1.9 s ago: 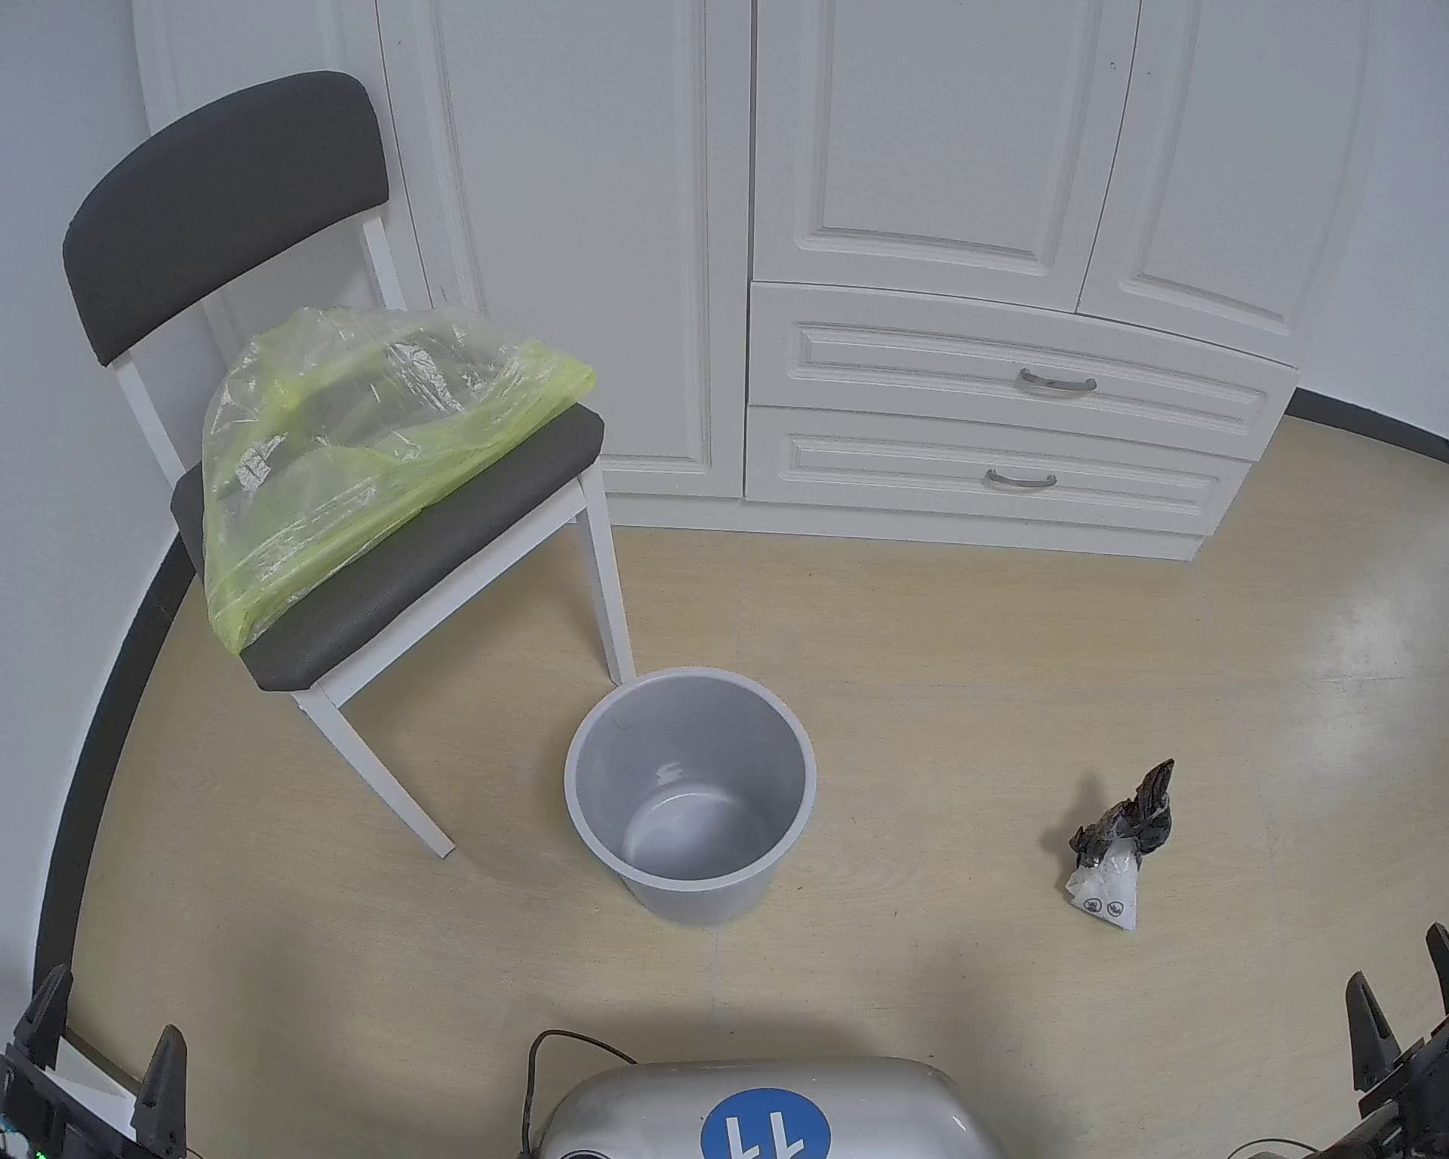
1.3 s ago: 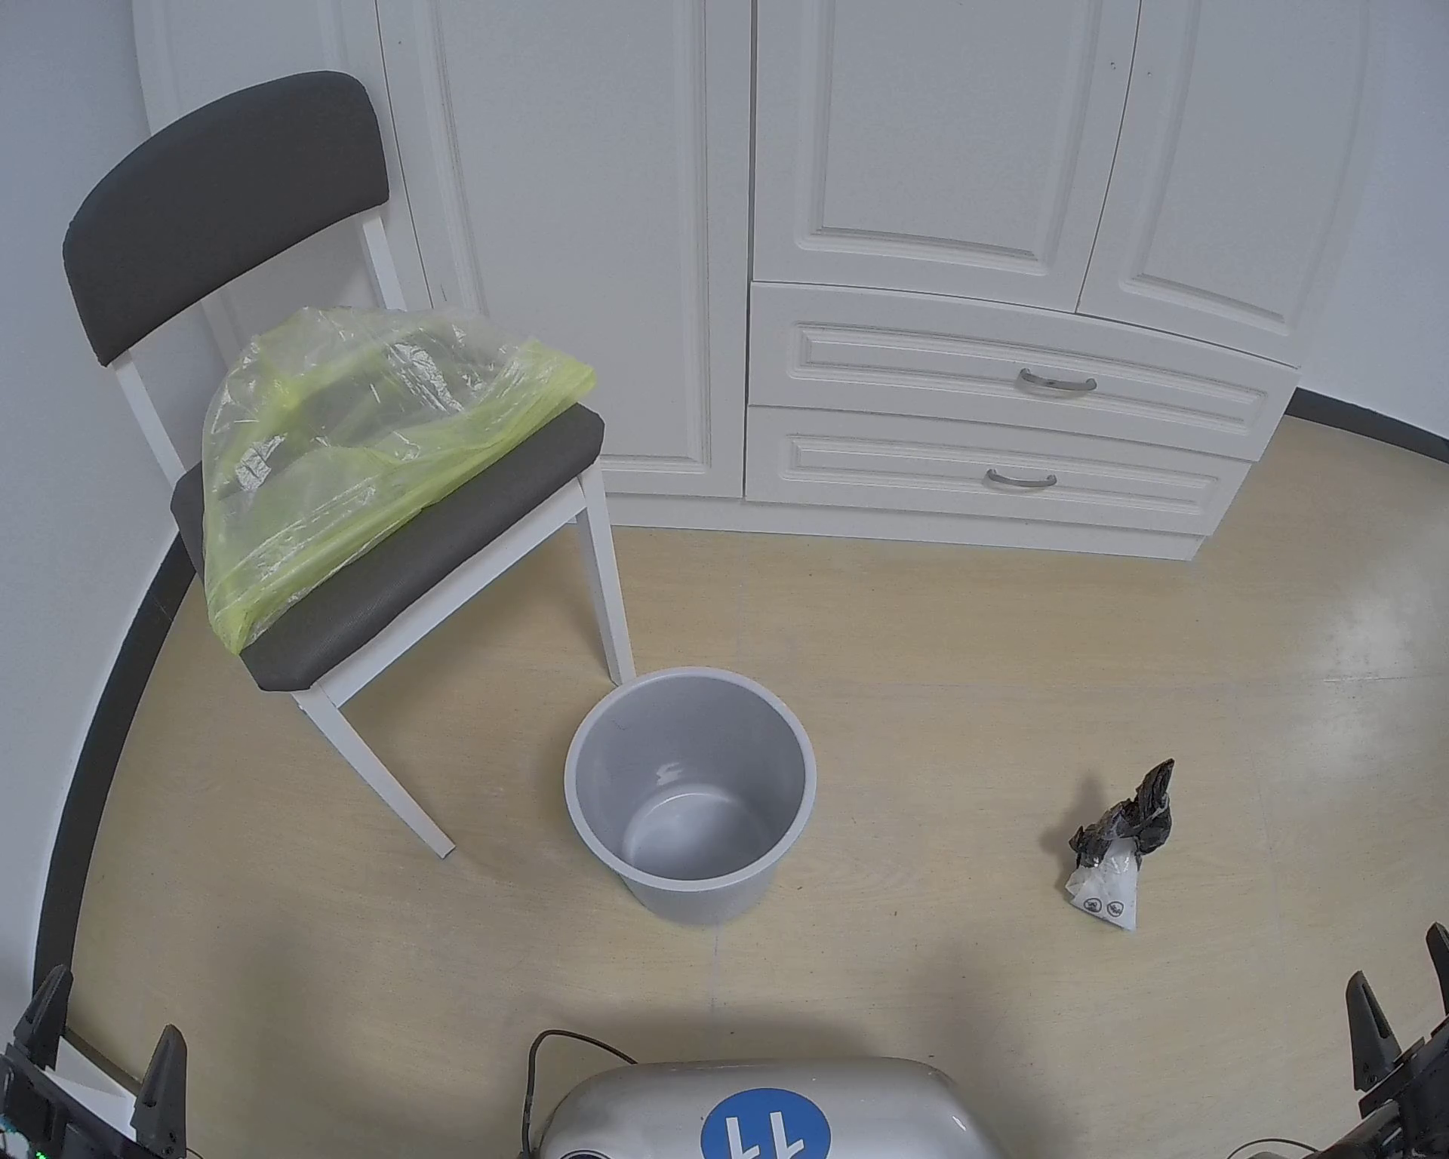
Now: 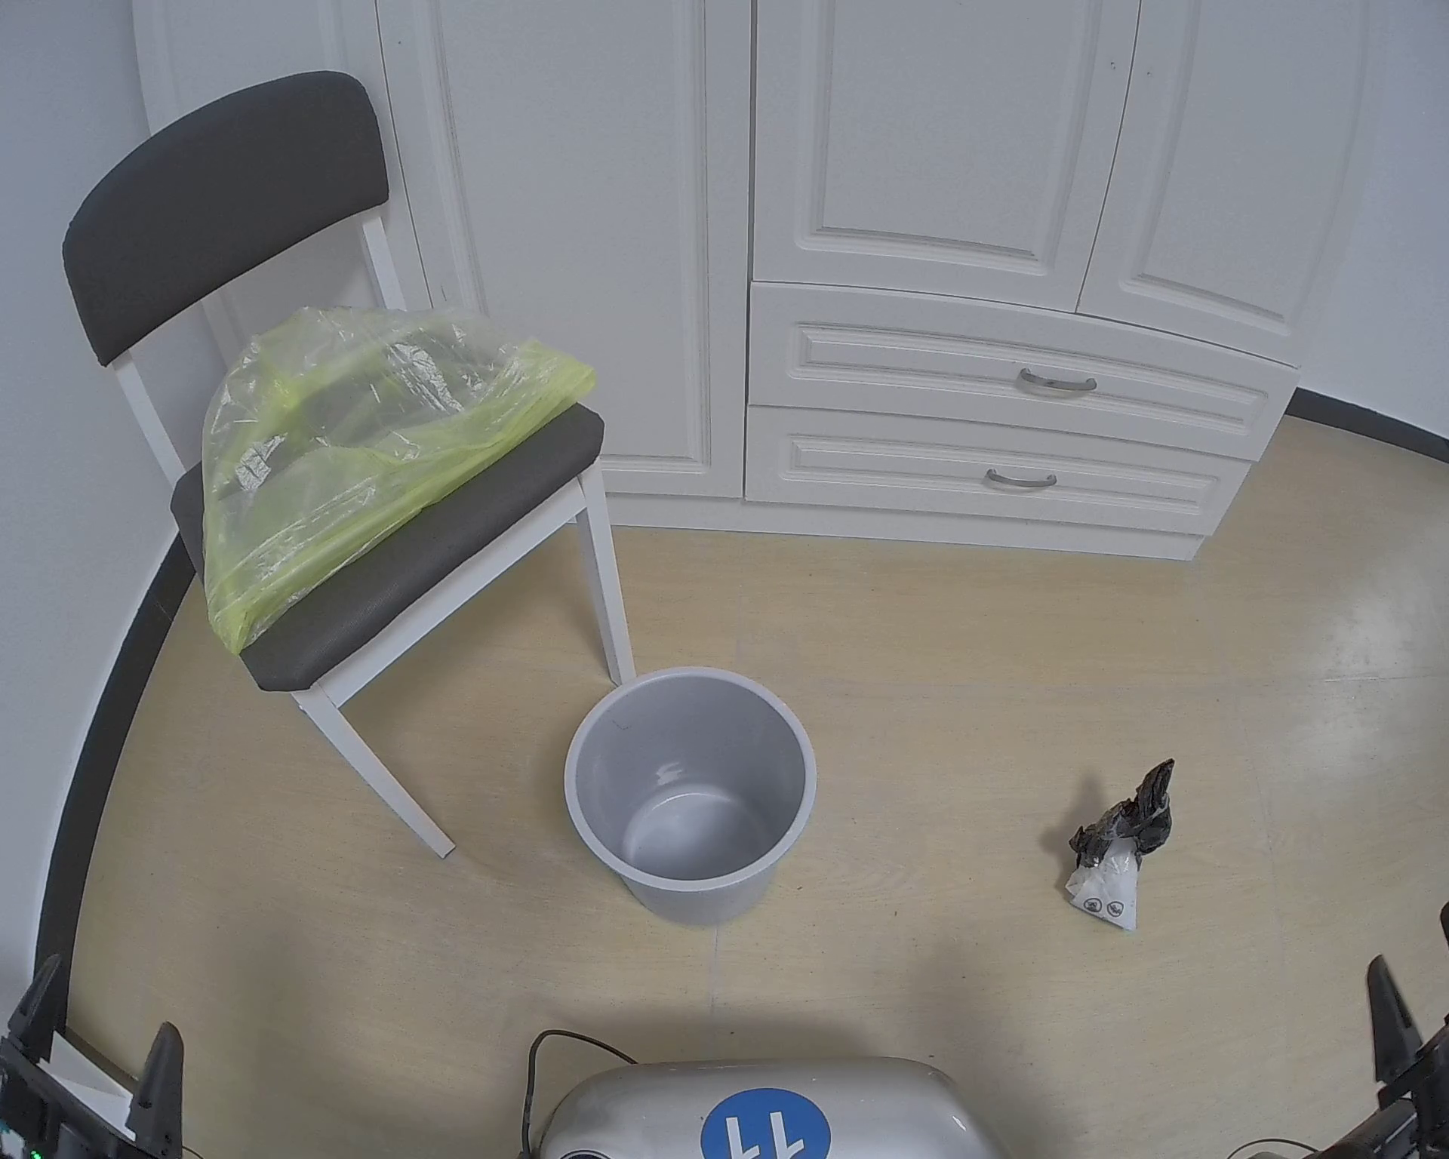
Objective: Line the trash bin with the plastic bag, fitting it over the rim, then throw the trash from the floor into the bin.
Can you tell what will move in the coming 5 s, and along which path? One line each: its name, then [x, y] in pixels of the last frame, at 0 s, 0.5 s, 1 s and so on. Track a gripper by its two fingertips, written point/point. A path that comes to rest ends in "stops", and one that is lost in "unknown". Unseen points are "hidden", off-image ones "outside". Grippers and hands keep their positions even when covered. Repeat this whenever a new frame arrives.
yellow plastic bag: [369, 455] [369, 455] [369, 455] [369, 455] [369, 450] [369, 444] [374, 433] [385, 416] [387, 413] [403, 419] [444, 440]
robot's left gripper: [62, 961]/[167, 1024] outside/[39, 884] [24, 692]/[133, 731] [120, 620]/[232, 670] [156, 582]/[257, 625] [157, 565]/[252, 601] [175, 538]/[270, 571] [183, 520]/[278, 550] [244, 530]/[249, 531] [305, 506]/[311, 508] [347, 512]/[355, 514]
robot's right gripper: [1377, 961]/[1445, 909] outside [1439, 498]/outside [1330, 503]/[1401, 544] [1319, 501]/[1393, 541] [1325, 494]/[1398, 537] [1341, 476]/[1410, 523] [1348, 469]/[1416, 518] [1338, 478]/[1408, 524] [1283, 501]/[1360, 537] [1165, 598]/[1270, 603]

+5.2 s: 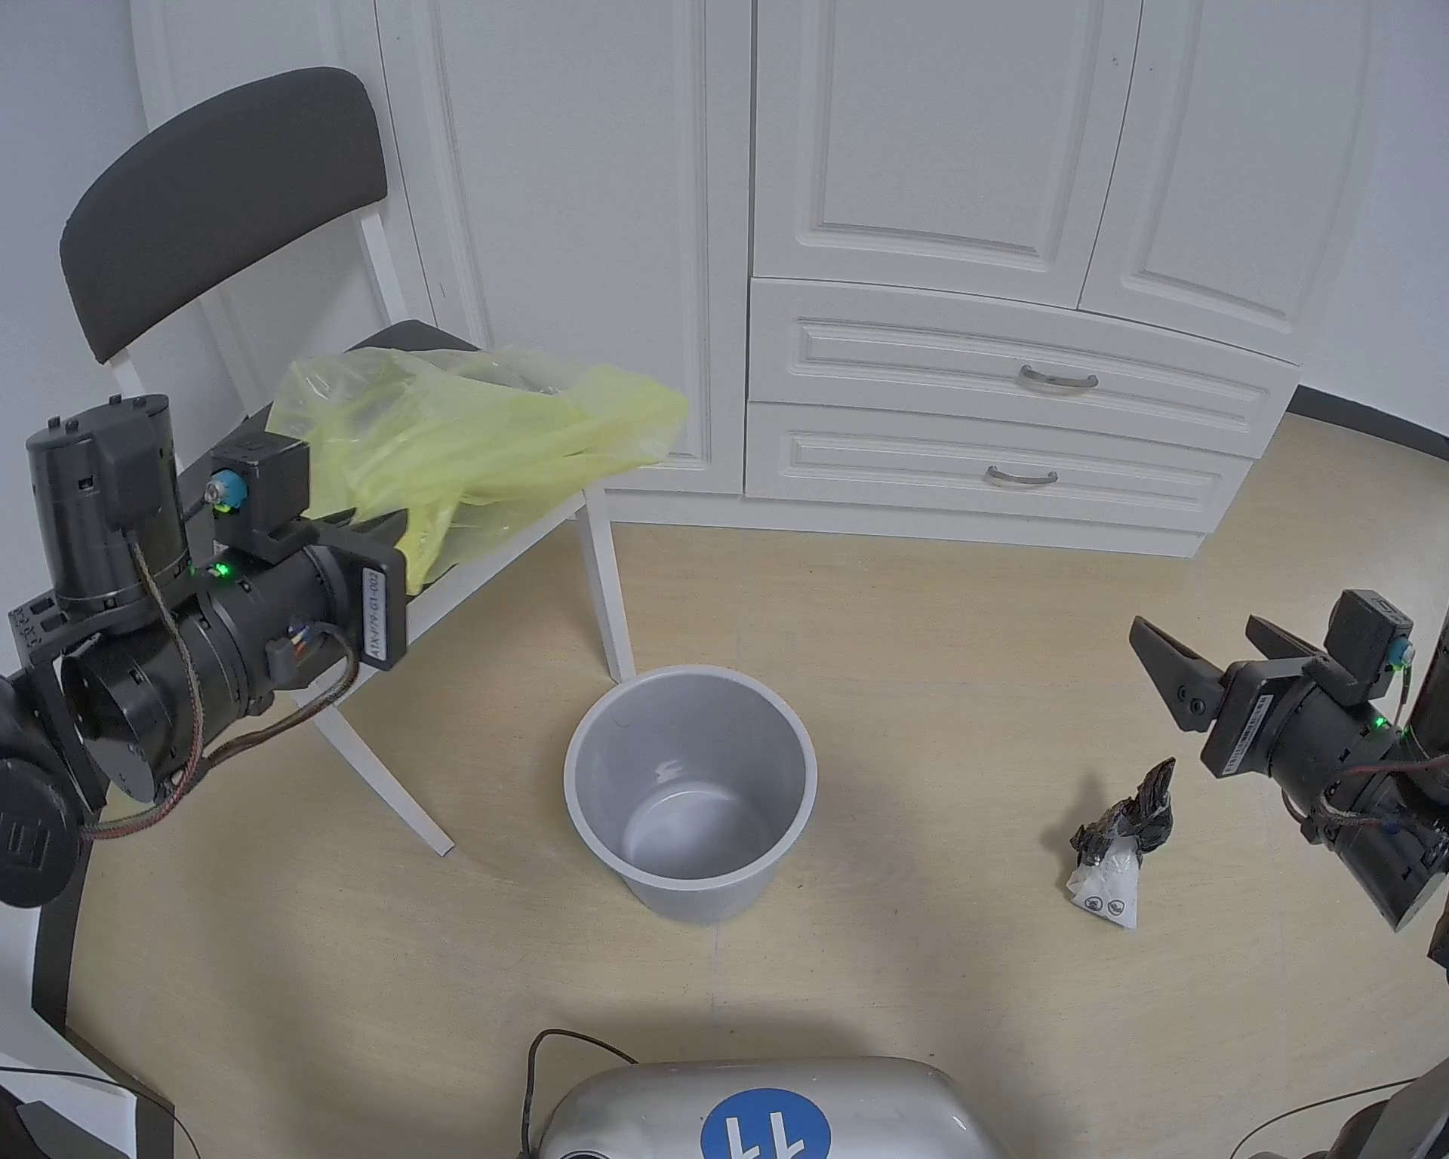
yellow plastic bag: [464, 451] [566, 564] [641, 730] [677, 976] [677, 978] [685, 979] [682, 1028] [661, 1063] [626, 1046] [605, 1046] [640, 1073]
robot's left gripper: [394, 511]/[402, 513] [561, 516]/[571, 520] [605, 711]/[614, 721] [670, 929]/[677, 945] [630, 913]/[637, 932] outside outside [535, 1127]/[536, 1150] [450, 1015]/[449, 1044] outside outside
robot's right gripper: [1142, 625]/[1251, 624] [1094, 674]/[1207, 666] [1052, 695]/[1162, 694] [1033, 725]/[1139, 719] [990, 892]/[1092, 846] [969, 892]/[1072, 855] [1003, 794]/[1099, 781] [925, 1096]/[1011, 1014] [933, 1154]/[1010, 1054] [915, 1106]/[1006, 1022] [892, 1044]/[985, 982]

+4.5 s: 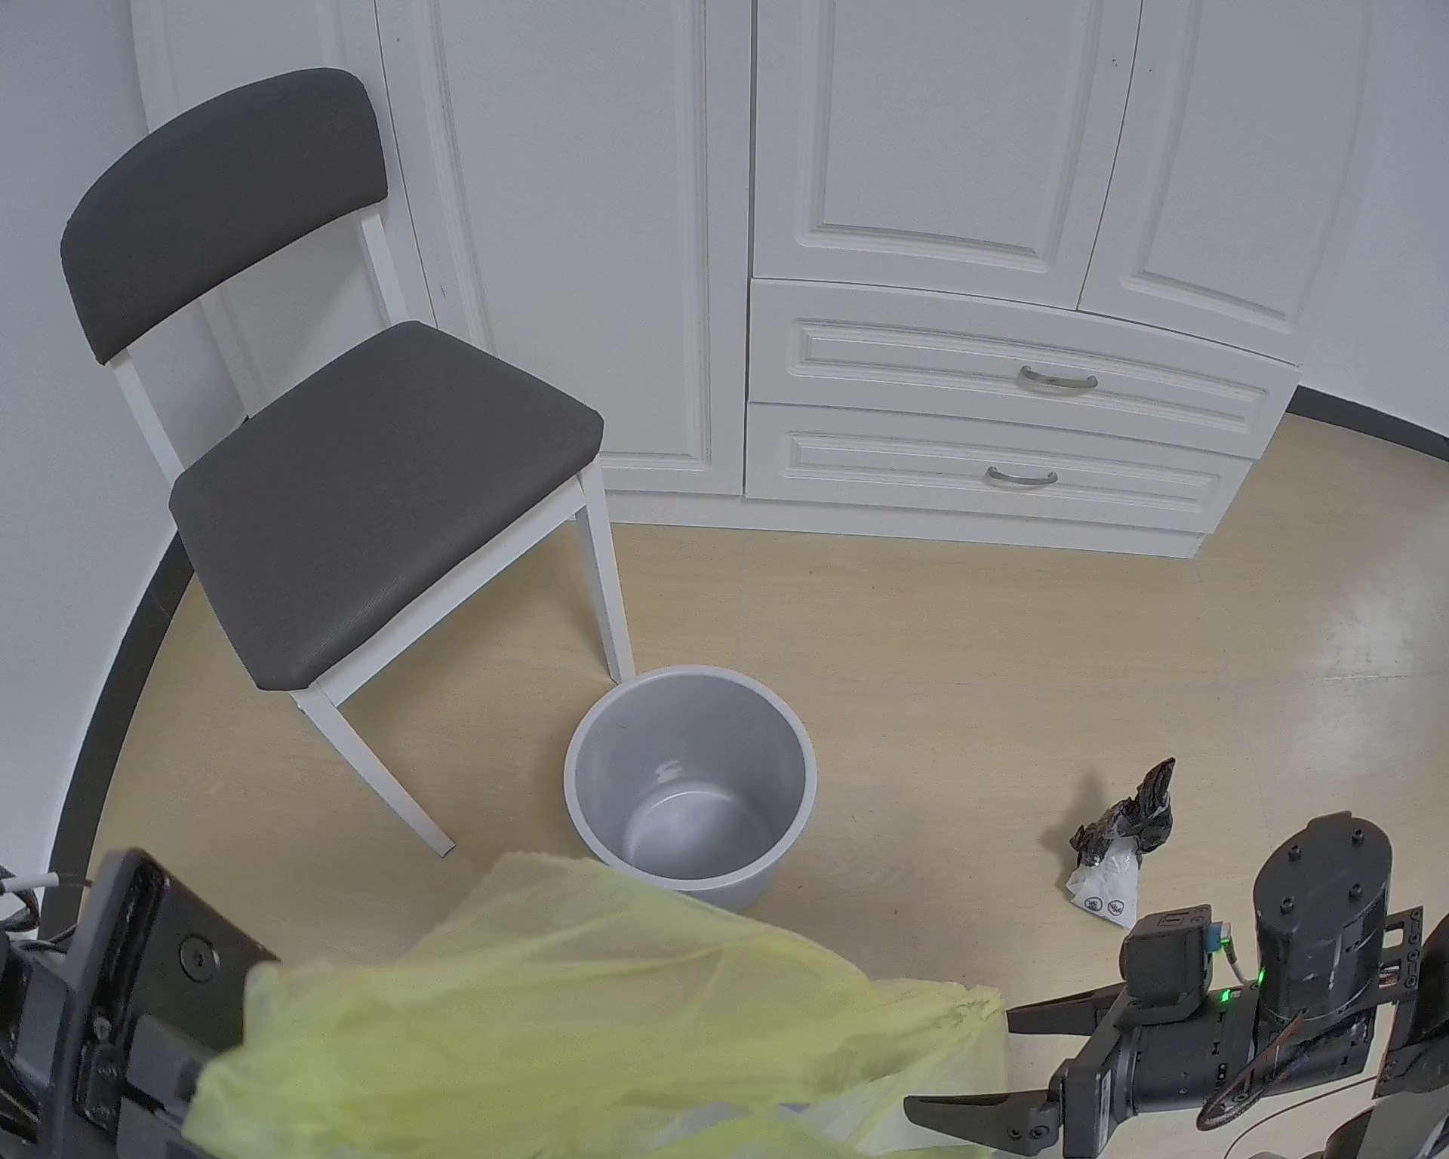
yellow plastic bag: [605, 1046] [640, 1073] [675, 1100] [686, 1130] [698, 1129] [760, 1074] [838, 988] [864, 951] [869, 890] [836, 766] [794, 646]
robot's left gripper: outside outside outside outside outside outside [704, 1105]/[706, 1125] [721, 1033]/[723, 1051] [702, 964]/[706, 980] [655, 790]/[660, 802] [588, 671]/[593, 678]
robot's right gripper: [915, 1106]/[1006, 1022] [892, 1044]/[985, 982] [898, 1048]/[988, 987] [904, 1081]/[990, 1009] [947, 1071]/[975, 1045] [1007, 940]/[1011, 937] [1072, 802]/[1076, 802] [1089, 786]/[1093, 785] [1080, 719]/[1084, 718] [1035, 585]/[1041, 585] [976, 497]/[982, 498]

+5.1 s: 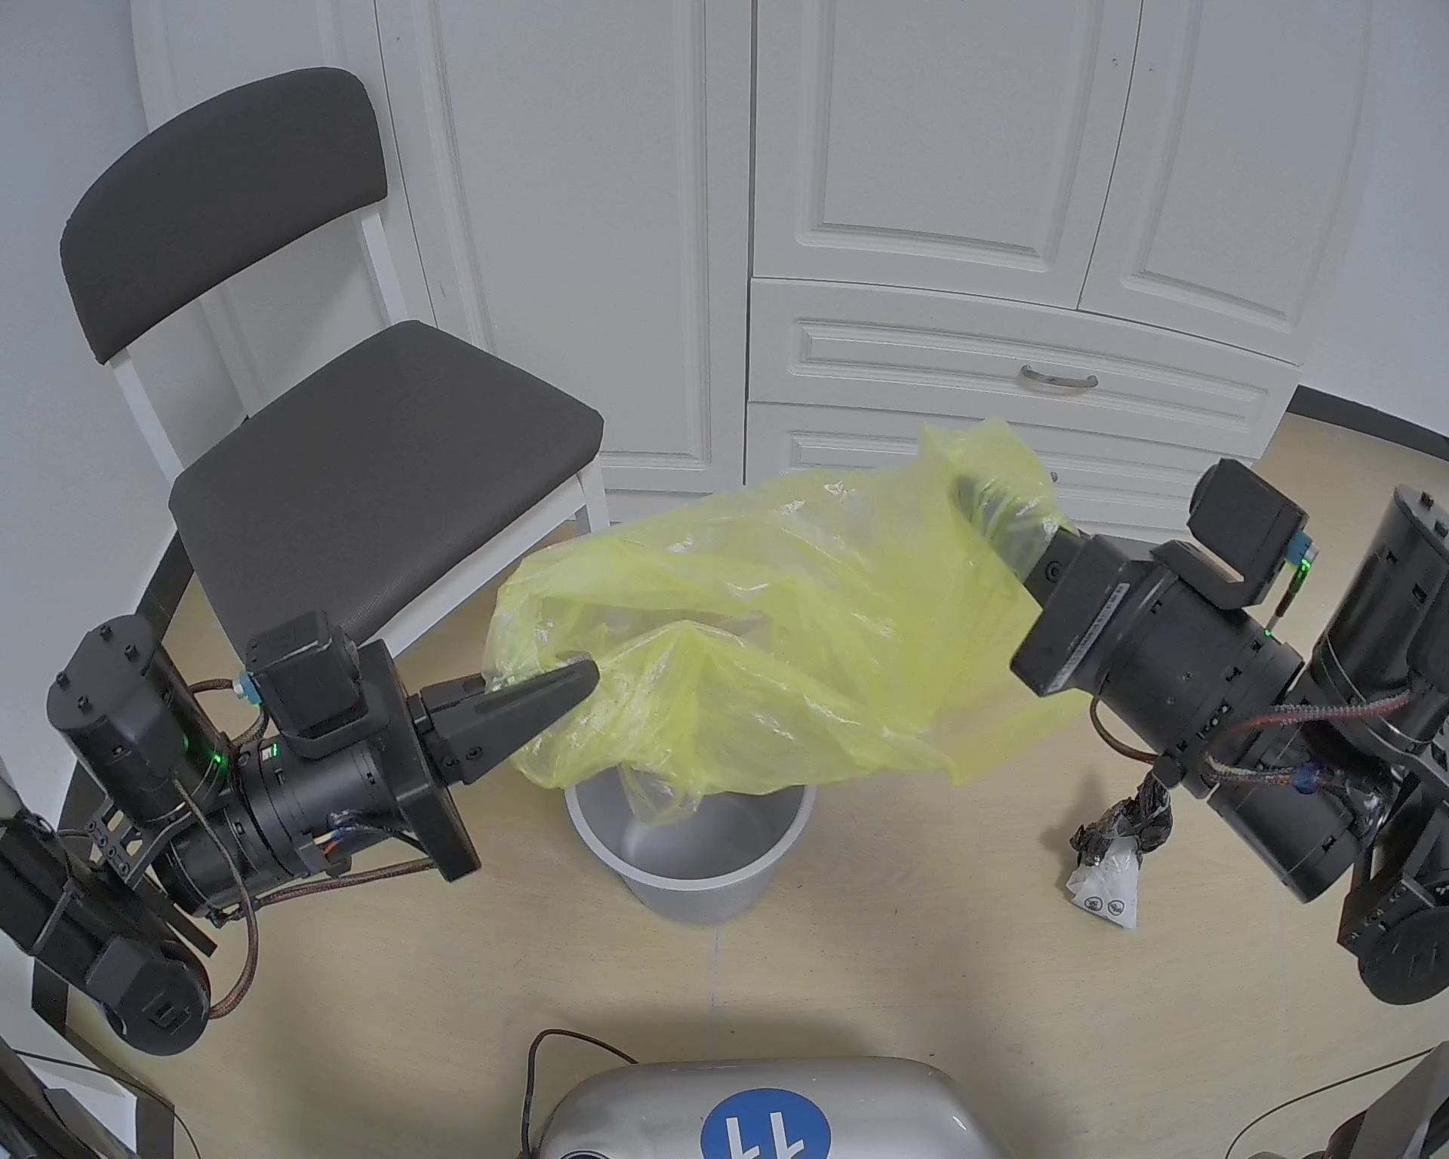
yellow plastic bag: [786, 627] [748, 630] [715, 628] [705, 616] [702, 626] [698, 649] [695, 660] [691, 670] [693, 676] [702, 673] [718, 671]
robot's left gripper: [581, 662]/[586, 668] [516, 627]/[521, 631] [490, 606]/[495, 609] [459, 561]/[465, 562] [480, 579]/[486, 581] [430, 624]/[437, 627] [413, 633]/[419, 635] [392, 641]/[398, 643] [381, 647]/[387, 649] [416, 606]/[422, 609] [484, 585]/[491, 589]
robot's right gripper: [963, 487]/[969, 488] [913, 484]/[920, 486] [928, 505]/[934, 506] [929, 509]/[936, 510] [924, 535]/[931, 536] [956, 569]/[963, 569] [986, 605]/[992, 605] [1006, 628]/[1012, 628] [1017, 622]/[1022, 621] [999, 615]/[1005, 615] [970, 612]/[976, 611]

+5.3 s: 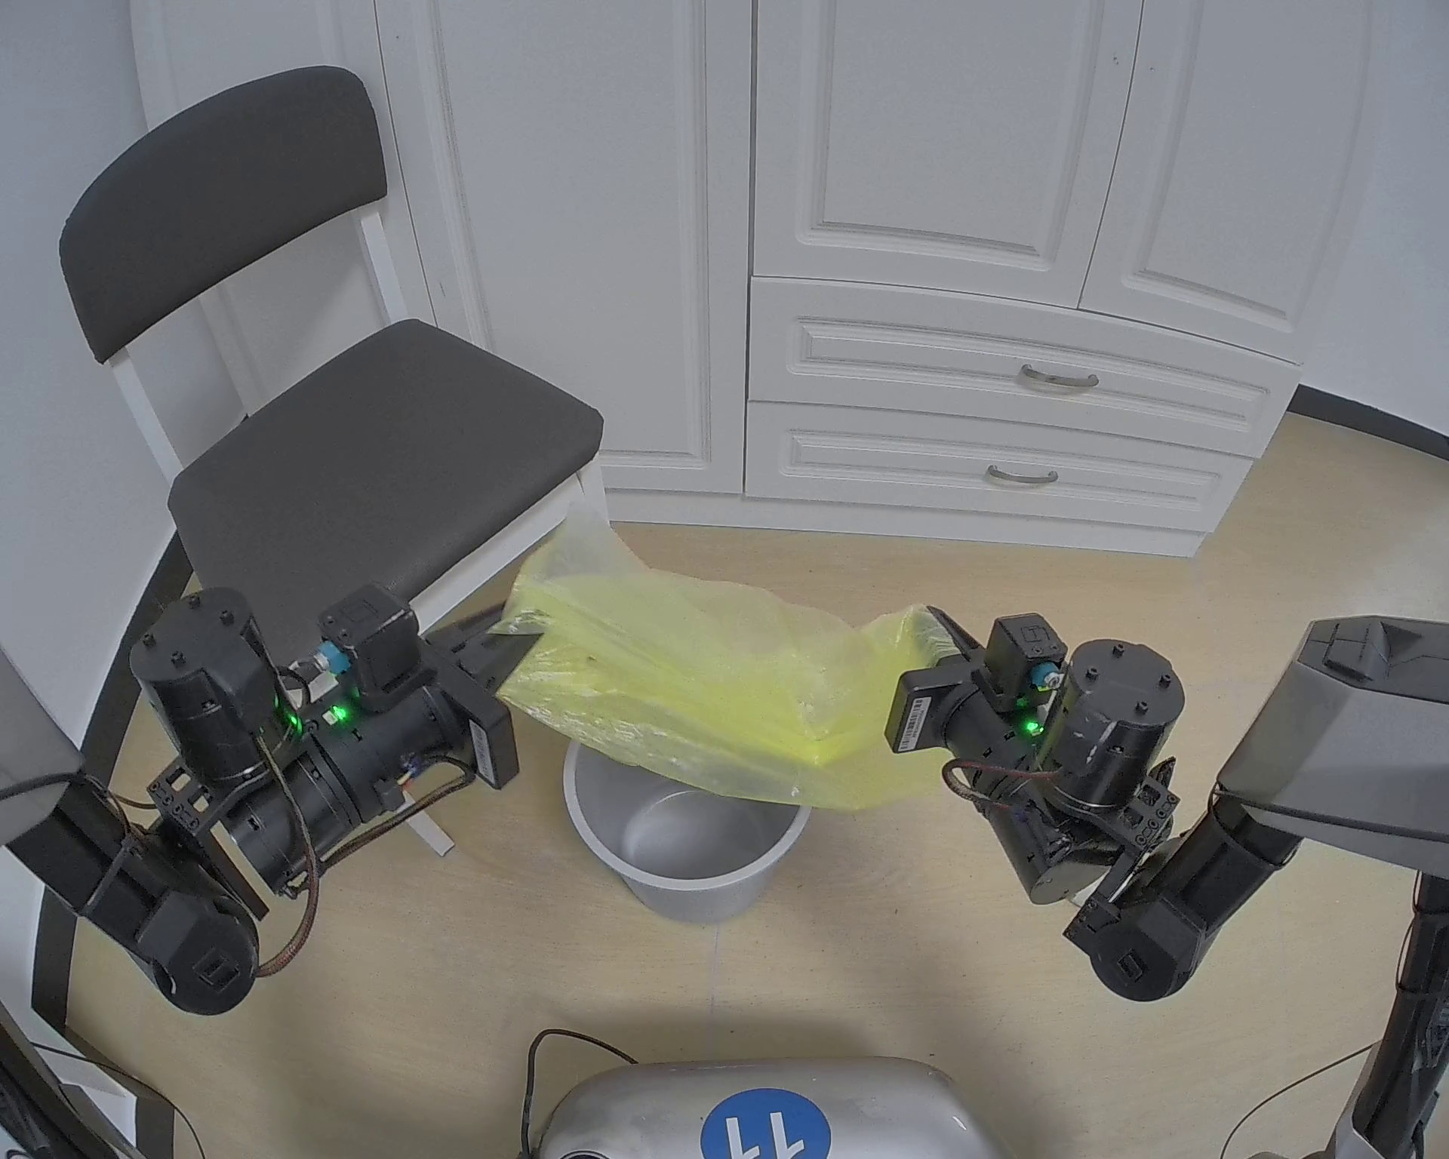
yellow plastic bag: [724, 684] [688, 724] [660, 757] [665, 763] [670, 770] [686, 776] [691, 783] [693, 797] [697, 804] [693, 806] [710, 802]
robot's left gripper: [538, 602]/[545, 606] [570, 639]/[577, 643] [581, 664]/[588, 669] [585, 665]/[591, 669] [588, 678]/[594, 681] [613, 683]/[619, 685] [628, 701]/[634, 703] [631, 719]/[637, 721] [621, 731]/[626, 732] [586, 739]/[591, 740] [548, 735]/[553, 737]
robot's right gripper: [921, 616]/[928, 616] [764, 653]/[771, 651] [697, 685]/[704, 684] [689, 678]/[696, 678] [707, 702]/[713, 703] [727, 702]/[733, 702] [729, 722]/[735, 723] [735, 743]/[740, 744] [735, 766]/[740, 766] [769, 767]/[773, 767] [888, 737]/[893, 736]

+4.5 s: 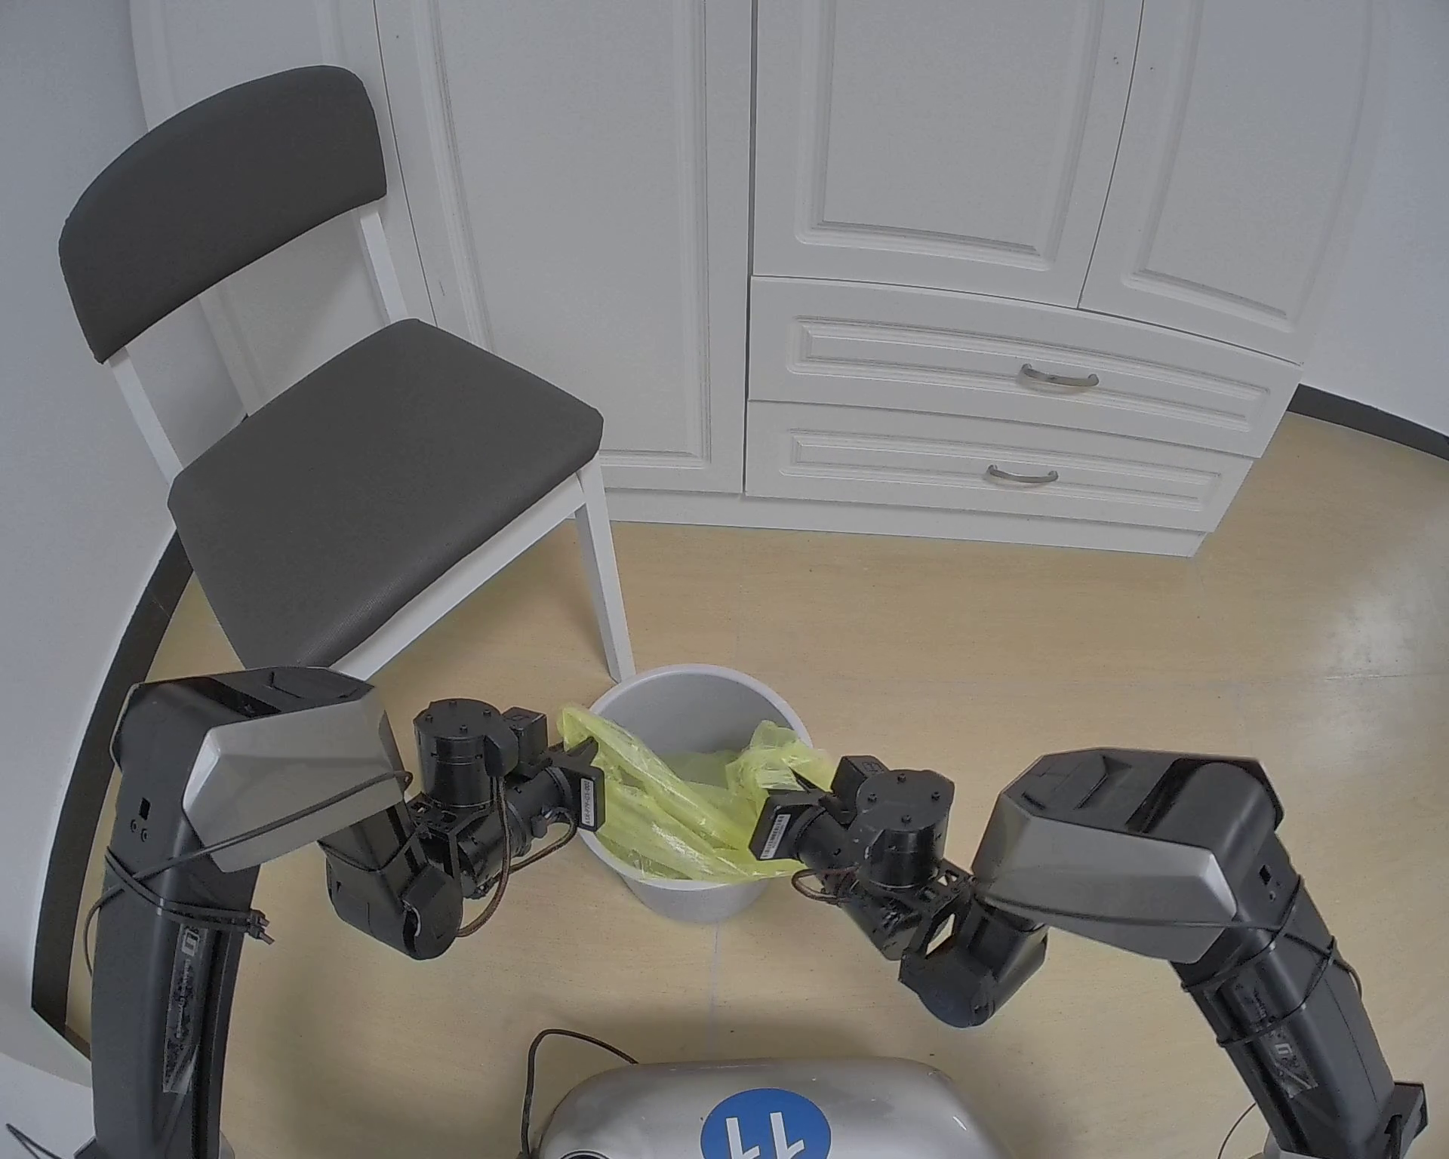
yellow plastic bag: [693, 806] [710, 802] [728, 799] [740, 803] [741, 816] [731, 824] [731, 828] [716, 819] [696, 809] [682, 825] [675, 836]
robot's left gripper: [586, 739]/[591, 740] [548, 735]/[553, 737] [523, 738]/[528, 739] [510, 739]/[515, 741] [487, 811]/[491, 814] [469, 818]/[473, 822] [470, 836]/[475, 840] [490, 825]/[494, 828] [485, 804]/[490, 807] [482, 829]/[487, 832] [466, 837]/[470, 840]
robot's right gripper: [769, 767]/[773, 767] [888, 737]/[893, 736] [949, 769]/[954, 767] [988, 794]/[993, 791] [994, 820]/[999, 816] [999, 853]/[1003, 849] [996, 866]/[1000, 862] [951, 834]/[955, 830] [885, 802]/[890, 800] [857, 837]/[862, 834] [858, 841]/[863, 839]

